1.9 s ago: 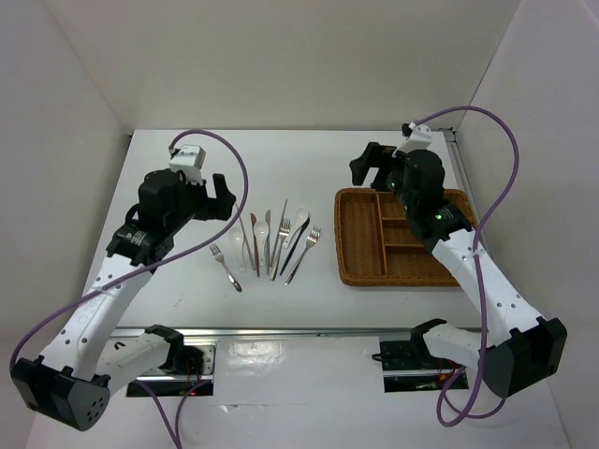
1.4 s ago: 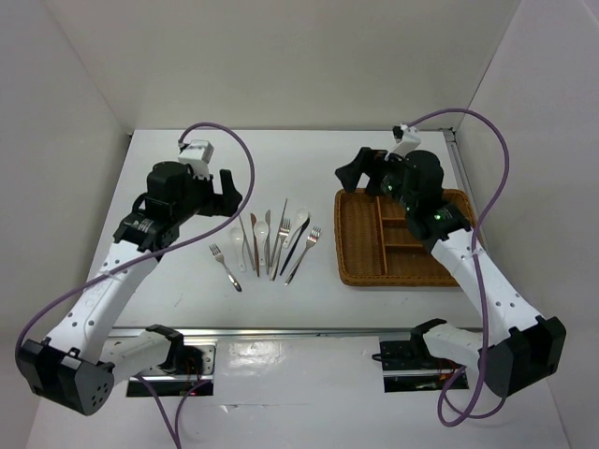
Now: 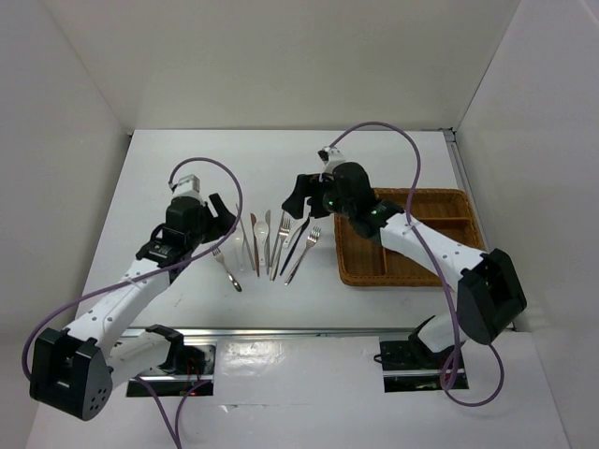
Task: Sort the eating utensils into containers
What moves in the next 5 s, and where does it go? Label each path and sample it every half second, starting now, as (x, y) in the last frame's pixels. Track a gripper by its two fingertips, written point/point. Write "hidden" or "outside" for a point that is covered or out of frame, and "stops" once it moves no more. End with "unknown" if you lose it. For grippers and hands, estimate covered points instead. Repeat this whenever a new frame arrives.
white ceramic spoon: (239, 247) (239, 247) (239, 247) (239, 247) (239, 247) (243, 244) (256, 236) (274, 238) (284, 237) (300, 229) (382, 188)
robot's left gripper: (212, 224)/(235, 217) (215, 228)/(235, 221) (223, 233)/(237, 227) (222, 236)/(233, 232) (228, 234)/(236, 231) (235, 231)/(235, 231) (245, 217)/(245, 217) (269, 221)/(269, 221) (279, 219)/(279, 219) (263, 213)/(279, 211) (250, 210)/(270, 208)
robot's right gripper: (284, 205)/(308, 201) (314, 200)/(337, 200) (314, 201)/(337, 201) (313, 203)/(337, 204) (312, 207)/(335, 208) (310, 209)/(333, 210) (281, 233)/(301, 229) (272, 237)/(290, 232) (280, 233)/(283, 232) (296, 226)/(299, 226) (400, 179)/(402, 182)

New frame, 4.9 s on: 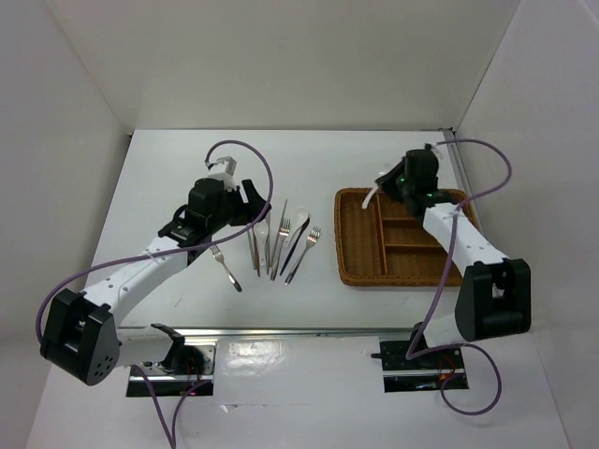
white ceramic spoon: (376, 186) (407, 196) (409, 208) (404, 209) stops
white ceramic spoon: (261, 240) (261, 240) (261, 240) (261, 240) (261, 240) (261, 240) (262, 240) (264, 240) (267, 225) (278, 219) (285, 220)
robot's left gripper: (250, 207)/(270, 205) (249, 216)/(270, 214) (248, 223)/(268, 221) (245, 227)/(266, 225) (240, 227)/(259, 224) (248, 232)/(261, 230) (256, 229)/(265, 227) (262, 228)/(263, 227) (263, 218)/(263, 218) (275, 205)/(275, 205) (278, 205)/(278, 205)
robot's right gripper: (378, 182)/(380, 184) (413, 192)/(415, 196) (416, 206)/(417, 210) (413, 199)/(418, 214) (405, 171)/(415, 187) (385, 177)/(398, 187) (383, 178)/(396, 186) (381, 178)/(393, 186) (347, 189)/(360, 193) (286, 218)/(300, 215) (279, 219)/(293, 216)

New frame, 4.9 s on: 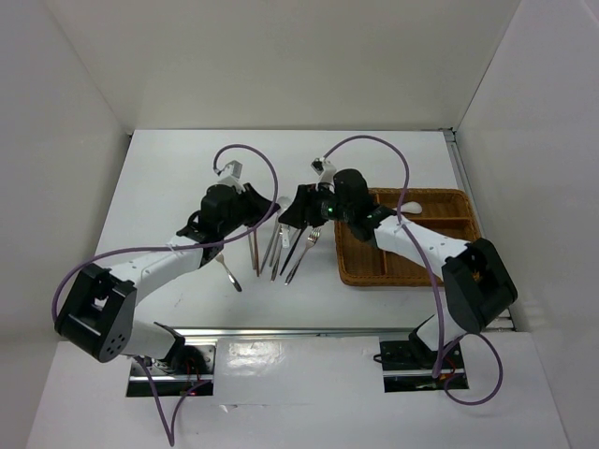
white ceramic spoon: (285, 221) (288, 218) (319, 194) (391, 190) (416, 202) (413, 210) (416, 214) stops
robot's left gripper: (278, 205)/(278, 205) (278, 203)/(278, 203) (266, 208)/(281, 203) (258, 210)/(275, 204) (258, 211)/(275, 206) (257, 212)/(275, 207) (265, 218)/(285, 218) (282, 218)/(298, 220) (289, 207)/(302, 209) (293, 213)/(303, 214) (297, 214)/(303, 215)
robot's right gripper: (279, 219)/(293, 216) (279, 223)/(285, 222) (303, 206)/(303, 206) (408, 186)/(408, 186) (411, 204)/(411, 204) (408, 214)/(408, 214) (403, 194)/(408, 213) (401, 178)/(412, 196) (397, 182)/(410, 198) stops

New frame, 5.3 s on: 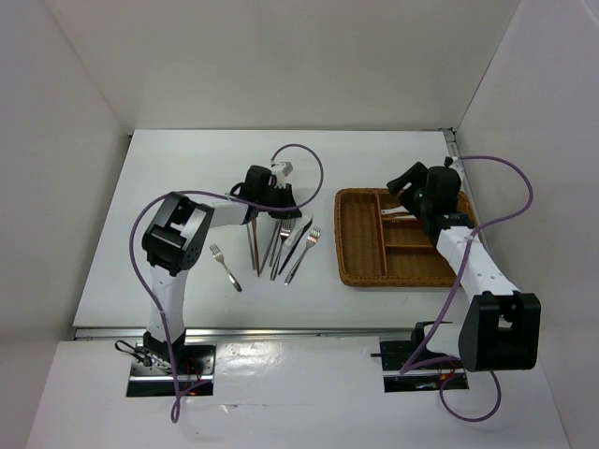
white ceramic spoon: (299, 226) (295, 218) (295, 208) (316, 198) (339, 188) (397, 183) (408, 202) (414, 211) (419, 214) stops
robot's left gripper: (300, 215)/(301, 215) (296, 204)/(296, 204) (291, 191)/(292, 191) (298, 193)/(298, 192) (290, 194)/(302, 191) (266, 191)/(287, 186) (260, 204)/(281, 200) (258, 207)/(279, 202) (256, 207)/(278, 205) (261, 223)/(279, 224) (246, 235)/(263, 233)
robot's right gripper: (389, 184)/(405, 199) (351, 187)/(370, 193) (299, 208)/(319, 206) (293, 212)/(307, 210) (304, 205)/(304, 205) (391, 186)/(391, 186) (404, 202)/(404, 202) (403, 211)/(403, 212) (401, 189)/(408, 213) (378, 167)/(399, 182) (364, 183)/(385, 189)

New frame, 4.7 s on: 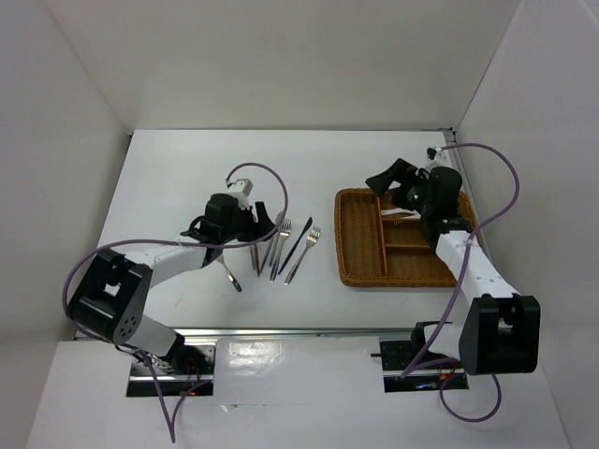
silver fork with rounded handle: (226, 268) (226, 268) (226, 268) (226, 268) (226, 268) (228, 268) (231, 268) (239, 261) (241, 247) (253, 241) (270, 241)
robot's left gripper: (257, 227)/(276, 228) (246, 233)/(263, 231) (212, 235)/(230, 228) (201, 252)/(216, 240) (207, 252)/(219, 241) (213, 246)/(220, 239) (218, 245)/(222, 241) (223, 243)/(223, 243) (219, 232)/(219, 232) (233, 226)/(233, 226) (253, 218)/(253, 218)
robot's right gripper: (368, 180)/(389, 190) (363, 185)/(384, 191) (360, 188)/(381, 193) (358, 188)/(378, 193) (358, 188)/(378, 193) (358, 188)/(378, 193) (358, 189)/(377, 194) (358, 189)/(377, 194) (345, 196)/(363, 197) (287, 222)/(302, 211) (262, 241)/(274, 227)

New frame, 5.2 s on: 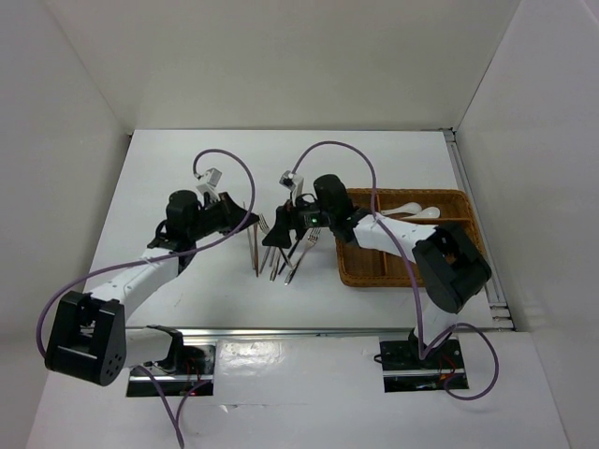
silver fork with rounded handle: (276, 241) (293, 227) (368, 191) (419, 220) (418, 229) (413, 240) stops
robot's left gripper: (258, 217)/(258, 217) (259, 210)/(265, 209) (237, 207)/(257, 203) (238, 214)/(258, 210) (241, 214)/(260, 210) (259, 221)/(277, 221) (276, 221)/(291, 222) (283, 215)/(296, 217) (281, 220)/(292, 221) (287, 224)/(294, 224) (287, 223)/(294, 224)
robot's right gripper: (262, 242)/(273, 229) (275, 231)/(275, 231) (367, 184)/(368, 184) (418, 226)/(419, 227) (420, 229)/(420, 232) (416, 221)/(420, 239) (406, 193)/(418, 211) (402, 197)/(416, 213) stops

